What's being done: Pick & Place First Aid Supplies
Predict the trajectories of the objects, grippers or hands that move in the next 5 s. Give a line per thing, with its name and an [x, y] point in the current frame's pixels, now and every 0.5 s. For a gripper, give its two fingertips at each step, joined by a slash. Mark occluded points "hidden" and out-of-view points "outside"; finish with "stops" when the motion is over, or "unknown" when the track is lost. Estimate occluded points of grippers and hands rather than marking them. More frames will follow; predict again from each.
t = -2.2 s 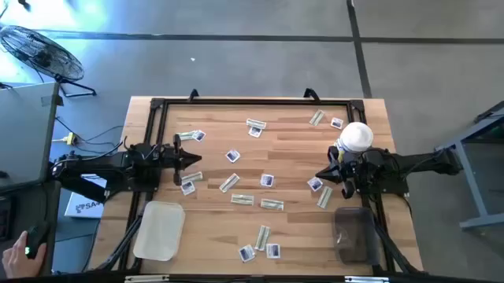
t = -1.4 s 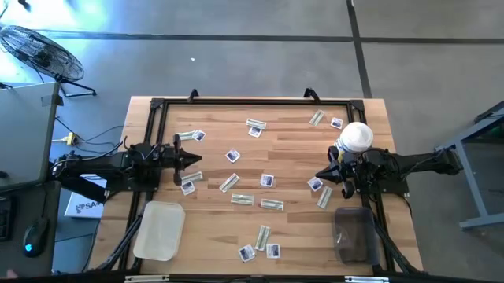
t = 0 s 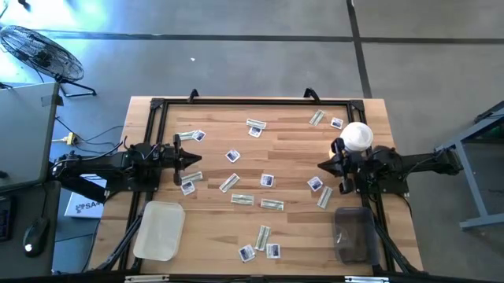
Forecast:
square blue-and-white wipe packet: [267, 180] [267, 180] [267, 180] [267, 180] [267, 180] [267, 180] [267, 180] [268, 178] [268, 176] [287, 179] [326, 192]
robot's right gripper: [318, 166]/[318, 165] [330, 165]/[330, 165] [303, 181]/[302, 181] [261, 193]/[260, 188] [268, 191]/[269, 186] [269, 189]/[269, 185] [270, 185]/[270, 182] [271, 180]/[271, 180] [268, 178]/[268, 178] [286, 198]/[286, 198] [343, 224]/[343, 224]

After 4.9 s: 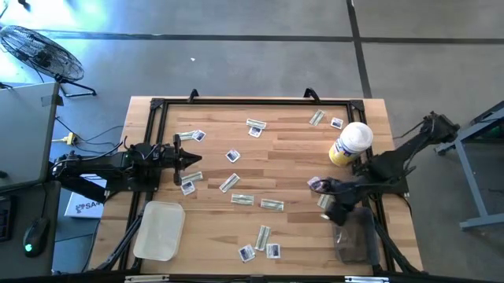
square blue-and-white wipe packet: [318, 185] [357, 223] [347, 231] [347, 231] [347, 231] [347, 231] [347, 231] [347, 231] [347, 231] [347, 231] hidden
robot's right gripper: [332, 221]/[332, 221] [352, 226]/[352, 226] [353, 229]/[355, 227] [333, 223]/[334, 222] [311, 191]/[312, 190] [312, 192]/[314, 189] [313, 192]/[314, 188] [314, 191]/[314, 190] [313, 194]/[314, 194] [344, 214]/[344, 214] [351, 231]/[351, 231]

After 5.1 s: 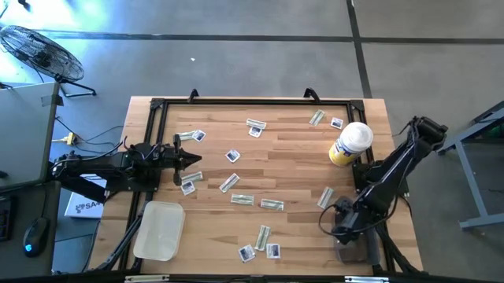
square blue-and-white wipe packet: [273, 251] [273, 251] [273, 251] [273, 251] [273, 251] [273, 251] [273, 251] [275, 246] [276, 238] stops
robot's right gripper: [352, 230]/[352, 230] [350, 233]/[353, 230] [319, 212]/[320, 210] [298, 208]/[299, 204] [271, 242]/[271, 237] [278, 247]/[278, 242] [277, 243]/[277, 240] [279, 239]/[279, 239] [277, 234]/[277, 232] [278, 232]/[278, 226] [279, 233]/[279, 228]

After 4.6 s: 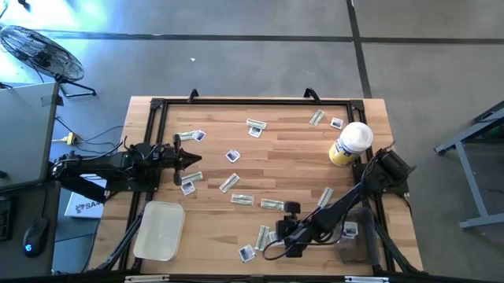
square blue-and-white wipe packet: [276, 238] [275, 239] [272, 237] hidden hidden hidden hidden hidden hidden [358, 232] [358, 232]
robot's right gripper: [280, 233]/[280, 227] [279, 232]/[280, 228] [278, 227]/[278, 223] [277, 222]/[277, 221] [305, 212]/[305, 212] [351, 230]/[351, 230] [356, 223]/[356, 222] [361, 222]/[363, 218] [296, 226]/[297, 223] [255, 245]/[253, 238] [245, 260]/[242, 254]

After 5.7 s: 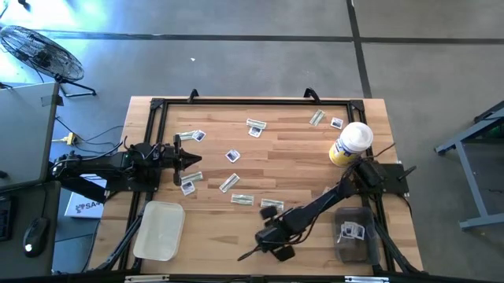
robot's right gripper: [273, 236]/[271, 229] [290, 229]/[289, 223] [291, 230]/[290, 223] [290, 227]/[289, 223] [291, 227]/[291, 226] [315, 231]/[315, 231] [354, 231]/[354, 231] [357, 239]/[357, 237] [358, 237]/[360, 232] [325, 206]/[327, 202] [321, 202]/[323, 198]

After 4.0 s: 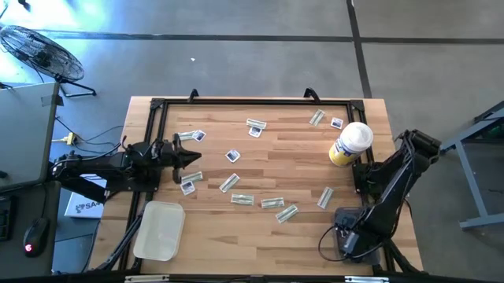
long wrapped adhesive bandage: [287, 214] [287, 214] [287, 214] [275, 216] [264, 217] [258, 219] [262, 220] [264, 221] hidden hidden hidden
long wrapped adhesive bandage: [272, 203] [272, 203] [272, 203] [266, 203] [259, 202] [255, 202] hidden hidden [255, 202] stops
long wrapped adhesive bandage: [324, 197] hidden hidden hidden hidden hidden hidden [273, 215] [273, 215] [272, 214] [268, 213]
robot's left gripper: [201, 155]/[201, 156] [197, 158]/[197, 158] [198, 165]/[198, 165] [202, 173]/[202, 173] [210, 190]/[209, 191] [236, 204]/[236, 205] [266, 219]/[266, 219] [278, 223]/[277, 225] [279, 223]/[278, 232] [277, 222]/[276, 230] [276, 222]/[276, 223]
robot's right gripper: [358, 237]/[360, 232] [325, 206]/[327, 202] [321, 202]/[323, 198] [309, 207]/[310, 204] [281, 216]/[282, 213] [272, 224]/[273, 220] [297, 222]/[298, 217] [303, 215]/[304, 211] [301, 212]/[302, 207] stops

